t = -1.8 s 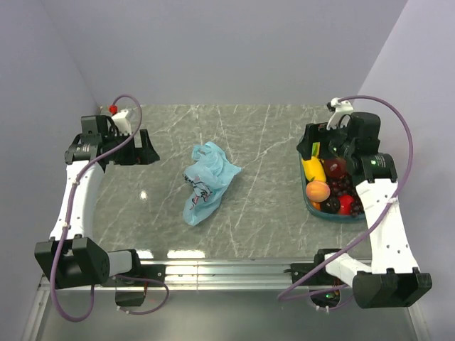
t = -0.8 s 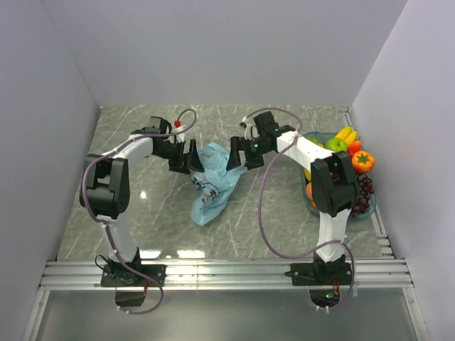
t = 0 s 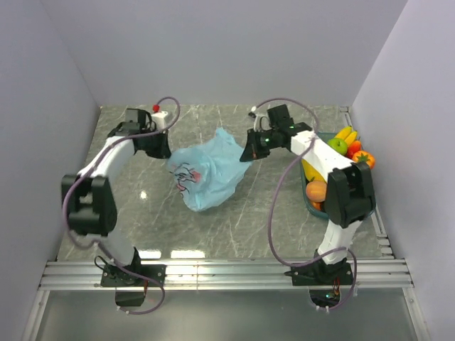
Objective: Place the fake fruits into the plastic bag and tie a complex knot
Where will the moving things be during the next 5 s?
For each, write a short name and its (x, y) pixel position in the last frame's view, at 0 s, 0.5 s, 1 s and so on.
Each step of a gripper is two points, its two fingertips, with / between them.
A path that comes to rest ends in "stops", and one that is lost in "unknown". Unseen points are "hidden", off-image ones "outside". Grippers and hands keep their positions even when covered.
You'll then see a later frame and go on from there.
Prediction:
light blue plastic bag: (210, 170) (217, 175) (220, 171) (218, 174) (213, 179) (210, 174) (212, 167) (202, 175) (194, 181) (194, 179) (195, 176)
robot's left gripper: (172, 156)/(172, 156) (158, 147)/(158, 147) (178, 118)/(195, 132) (215, 145)/(229, 150) (223, 158)/(223, 158) (224, 150)/(224, 150) (215, 147)/(215, 147) (194, 187)/(194, 187) (195, 190)/(195, 190) (191, 197)/(191, 197) (177, 221)/(177, 221)
robot's right gripper: (241, 161)/(241, 161) (248, 163)/(256, 161) (246, 148)/(256, 146) (242, 172)/(249, 173) (251, 152)/(261, 153) (235, 148)/(246, 150) (254, 147)/(254, 147) (260, 128)/(272, 130) (220, 163)/(233, 149) (230, 170)/(230, 170) (246, 126)/(246, 126)

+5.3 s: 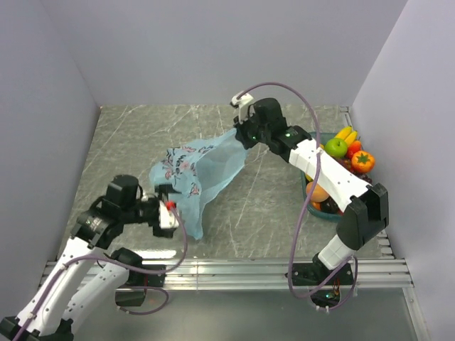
light blue plastic bag: (198, 175) (195, 182) (196, 181) (203, 176) (209, 176) (209, 178) (209, 177) (215, 172) (228, 166) (225, 172) (222, 177)
peach: (318, 191) (318, 191) (318, 191) (318, 191) (318, 191) (318, 191) (318, 191) (301, 181) (264, 161) hidden hidden
robot's left gripper: (181, 194)/(182, 223) (184, 157)/(201, 176) (186, 165)/(189, 167) (197, 161)/(197, 161) (200, 164)/(200, 164) (202, 166)/(202, 166) (201, 165)/(201, 165) (205, 164)/(205, 164) (216, 157)/(216, 157) (214, 171)/(214, 171) (212, 172)/(212, 172)
robot's right gripper: (236, 137)/(236, 137) (226, 145)/(226, 145) (223, 147)/(223, 147) (216, 130)/(231, 121) (282, 131)/(304, 122) (301, 191)/(324, 183) (310, 195)/(329, 188) (291, 180)/(308, 174) (251, 165)/(262, 157) (227, 175)/(241, 162) (246, 180)/(260, 166)

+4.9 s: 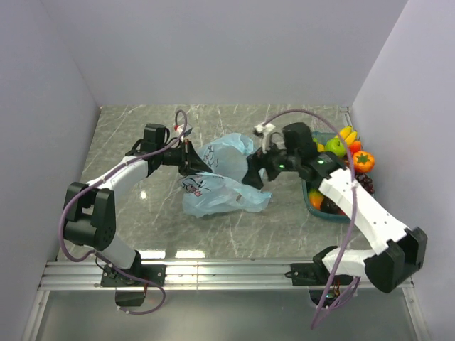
light blue plastic bag: (223, 178) (218, 177) (214, 176) (214, 176) (215, 175) (214, 175) (212, 173) (210, 173) (205, 170) stops
dark red apple: hidden hidden (336, 167) (337, 165) (313, 159) (253, 163) (226, 158) (220, 160) stops
robot's left gripper: (212, 172)/(212, 172) (209, 172)/(209, 172) (209, 173)/(209, 173) (209, 172)/(209, 172) (209, 171)/(209, 171) (210, 171)/(210, 171) (212, 173)/(212, 173) (211, 172)/(212, 172) (212, 168)/(212, 168) (212, 162)/(212, 162) (210, 166)/(210, 166)
robot's right gripper: (242, 180)/(256, 166) (306, 170)/(327, 163) (331, 171)/(353, 165) (333, 169)/(351, 164) (301, 164)/(317, 157) (246, 172)/(258, 164) (218, 155)/(233, 153) (221, 175)/(236, 168) (223, 229)/(227, 216) (231, 244)/(233, 227) (224, 205)/(237, 183)

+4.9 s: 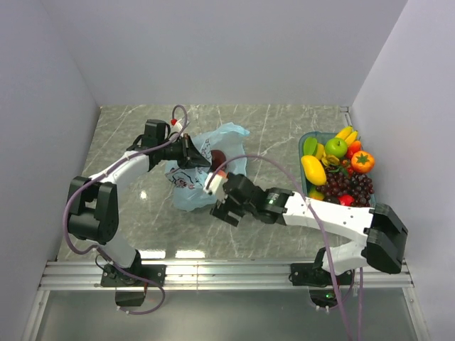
light blue plastic bag: (207, 168) (210, 173) (211, 173) (211, 173) (211, 173) (212, 171) (211, 173) (212, 178) stops
yellow mango: (314, 170) (314, 170) (314, 170) (314, 170) (315, 170) (260, 169) (224, 176) hidden hidden hidden hidden
robot's right gripper: (226, 213)/(236, 190) (223, 195)/(235, 175) (279, 164)/(299, 154) (303, 180)/(325, 173) (305, 177)/(319, 173) (248, 175)/(259, 171) (212, 192)/(221, 188) (218, 199)/(232, 189) (250, 197)/(262, 186) (309, 143)/(328, 143) (307, 139)/(324, 144)

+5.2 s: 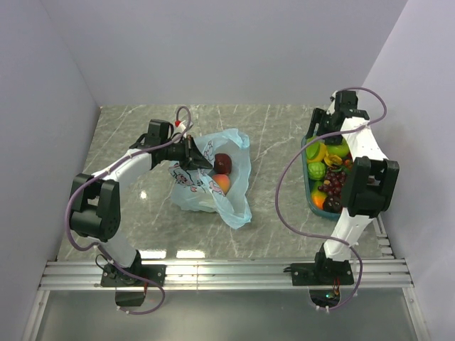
green starfruit: (313, 148) (313, 148) (312, 148) (288, 152) (250, 160) (226, 166) hidden hidden hidden hidden hidden
robot's left gripper: (212, 167)/(212, 167) (212, 167)/(212, 167) (212, 166)/(212, 166) (212, 167)/(212, 167) (213, 166)/(213, 166) (215, 162)/(215, 162) (210, 163)/(210, 163) (214, 160)/(214, 160) (224, 161)/(224, 161) (223, 162)/(223, 162) (222, 167)/(222, 167)
robot's right gripper: (306, 138)/(324, 143) (303, 142)/(320, 148) (307, 142)/(318, 146) (307, 138)/(317, 142) (249, 172)/(258, 171) (210, 154)/(219, 155) (204, 157)/(220, 159) (223, 196)/(234, 187) (279, 154)/(298, 142) (367, 158)/(395, 157) (368, 162)/(394, 162)

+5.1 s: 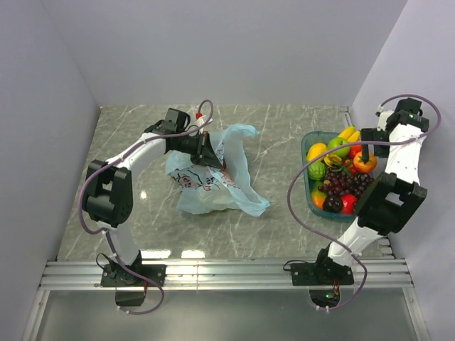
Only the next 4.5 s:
orange persimmon: (365, 161) (365, 162) (365, 157) (310, 151) (244, 154) hidden hidden hidden hidden hidden
robot's left gripper: (222, 167)/(222, 167) (221, 168)/(221, 168) (220, 167)/(220, 167) (219, 166)/(219, 166) (215, 159)/(215, 159) (212, 157)/(212, 157) (210, 159)/(210, 159) (209, 162)/(209, 162) (209, 161)/(209, 161) (194, 138)/(201, 144)
robot's right gripper: (366, 163)/(392, 162) (355, 164)/(379, 164) (354, 165)/(374, 165) (315, 144)/(334, 141) (226, 162)/(240, 160) (208, 169)/(224, 167) (232, 174)/(247, 165) (252, 146)/(268, 133) (236, 136)/(236, 135) (236, 135)/(236, 135)

